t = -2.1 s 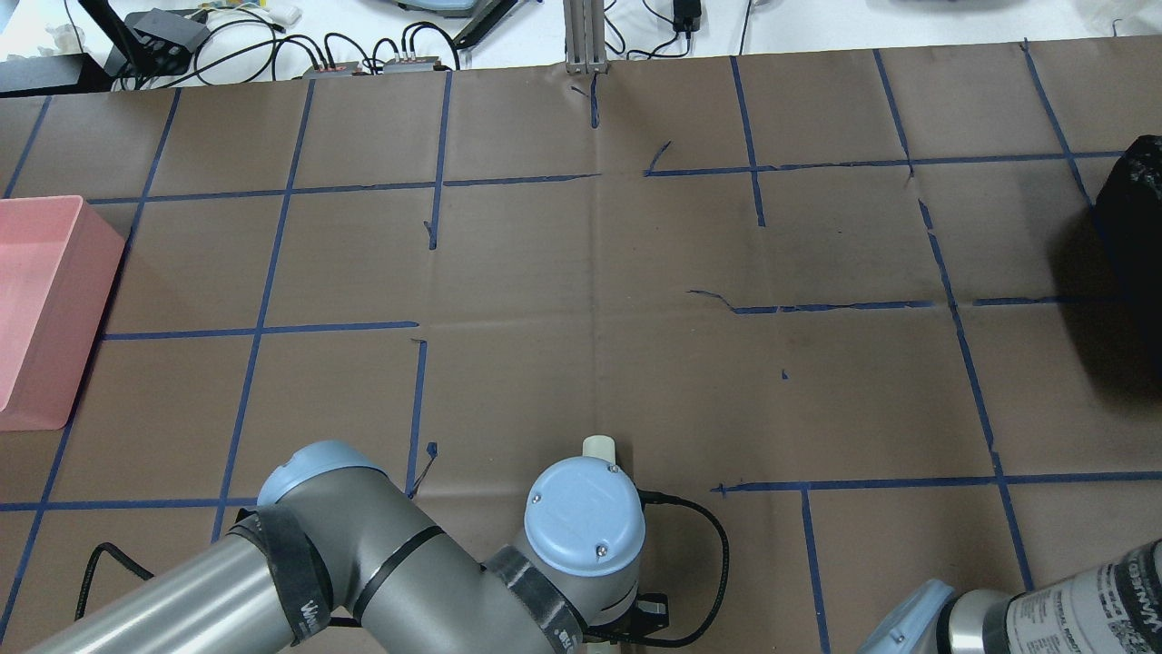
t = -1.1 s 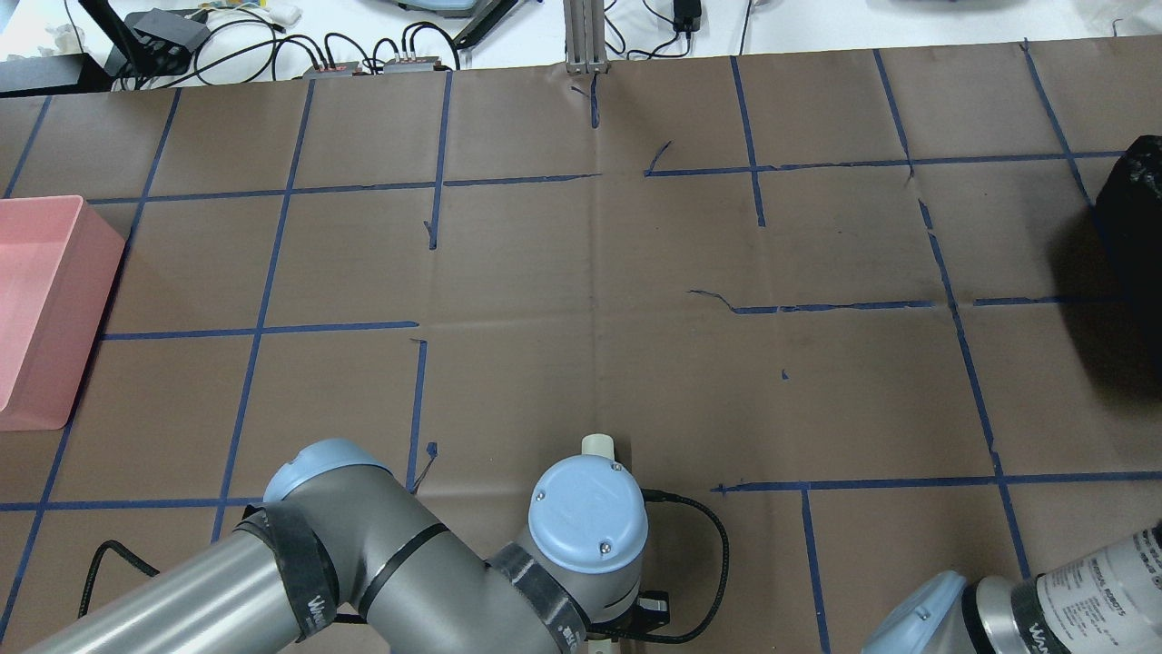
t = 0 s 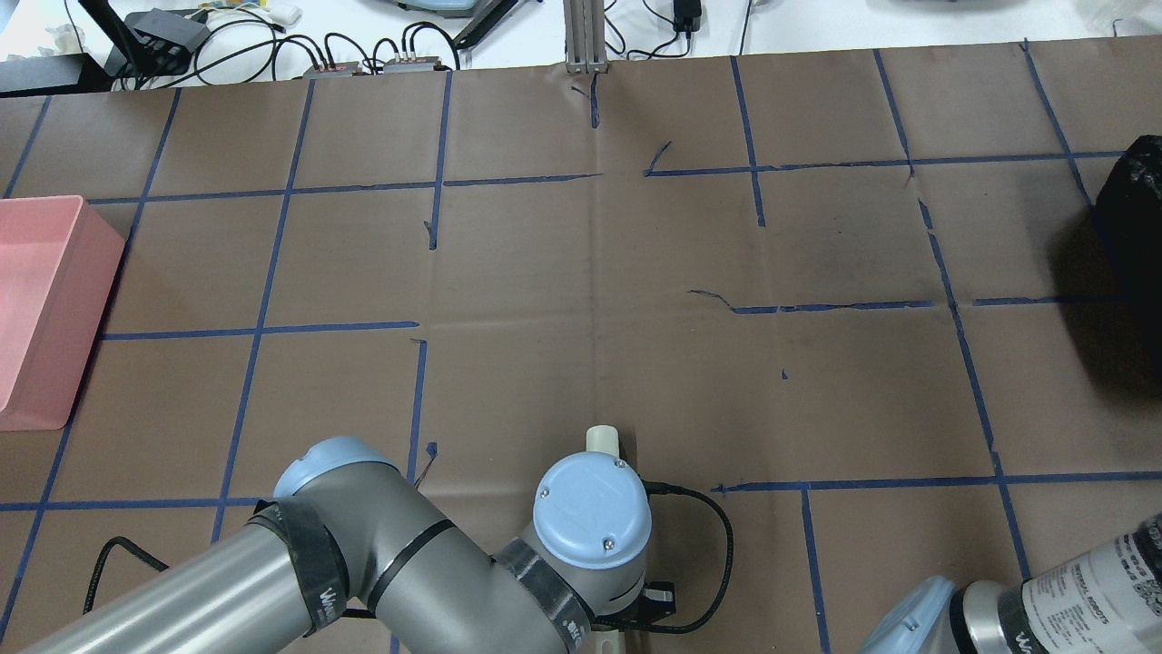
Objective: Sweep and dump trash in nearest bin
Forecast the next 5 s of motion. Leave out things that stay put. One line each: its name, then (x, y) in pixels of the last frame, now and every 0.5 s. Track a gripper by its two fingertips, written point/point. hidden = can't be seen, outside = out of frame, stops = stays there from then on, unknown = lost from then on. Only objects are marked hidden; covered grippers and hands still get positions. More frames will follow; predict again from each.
robot's left gripper: (596, 622)/(619, 622) (567, 607)/(623, 608) (561, 592)/(634, 593) (558, 548)/(643, 548) (451, 479)/(543, 476) (341, 352)/(433, 354) (292, 296)/(386, 300) (275, 286)/(369, 292) (275, 276)/(368, 283) stops

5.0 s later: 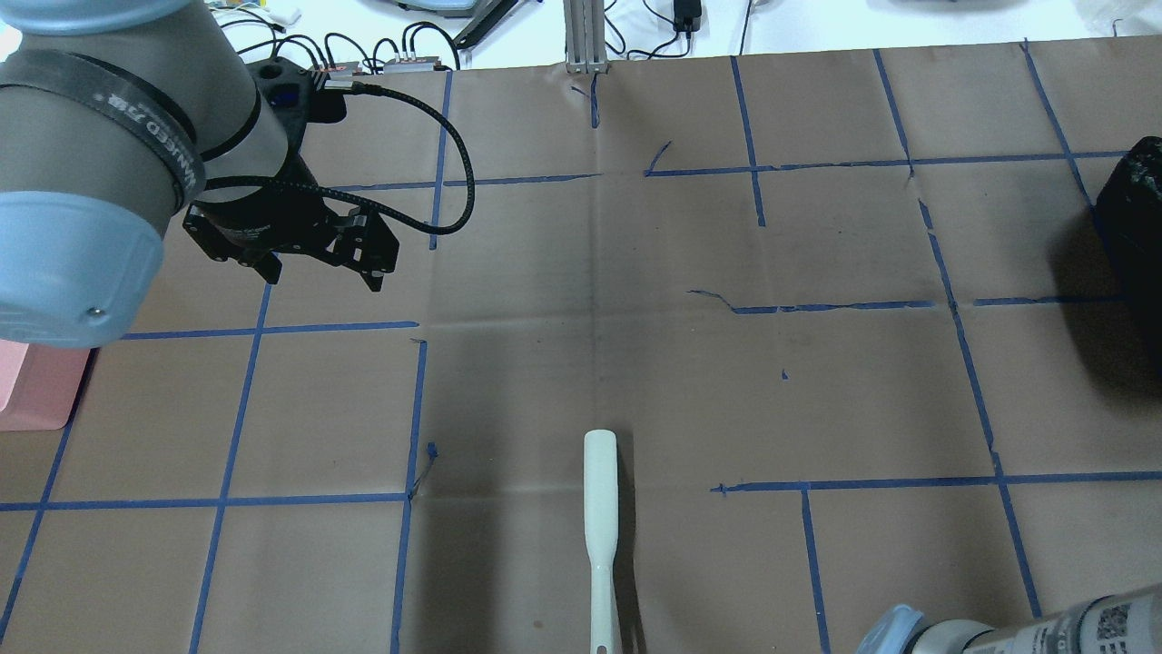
white dustpan: hidden hidden hidden hidden (900, 88) (780, 112) (700, 155) (641, 193) (590, 229) (593, 249) (595, 249)
robot's right gripper: outside outside outside outside (1003, 135)/(1020, 107) (849, 187)/(873, 168) (731, 229)/(757, 220) (640, 267)/(666, 263) (588, 289)/(612, 286) (588, 307)/(611, 305) (589, 306)/(611, 304)

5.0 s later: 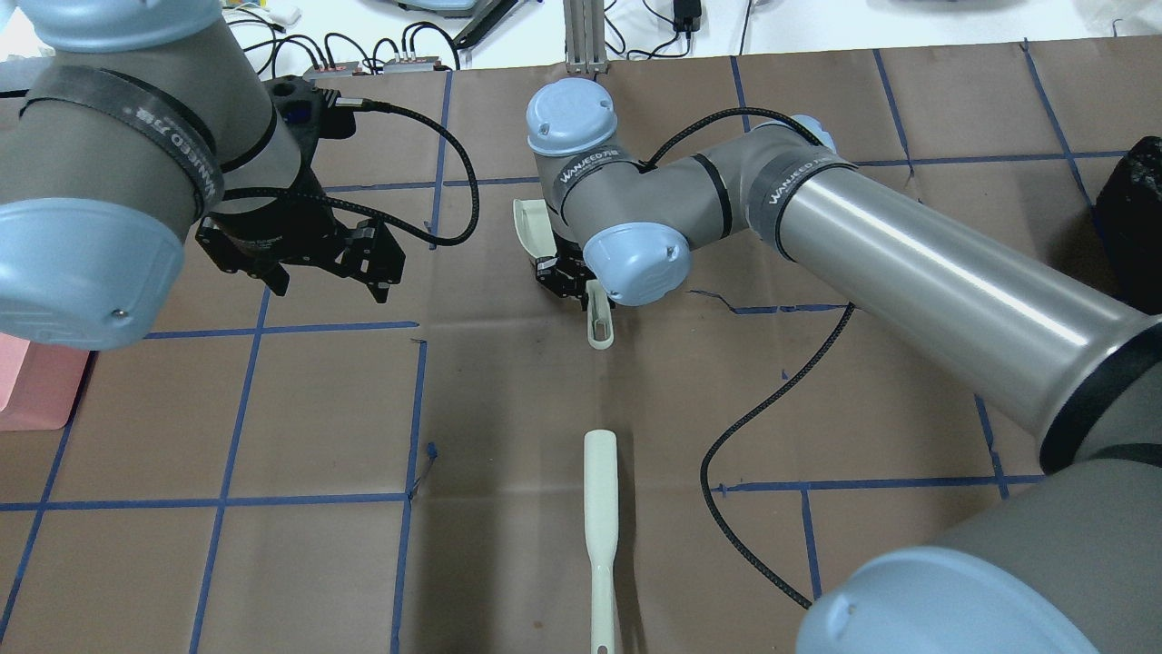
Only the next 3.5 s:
robot's right gripper: (589, 307)/(612, 305) (582, 288)/(604, 286) (583, 285)/(606, 283) (565, 272)/(629, 268) (584, 264)/(656, 259) (656, 262)/(735, 250) (759, 261)/(845, 244) (811, 248)/(904, 230)

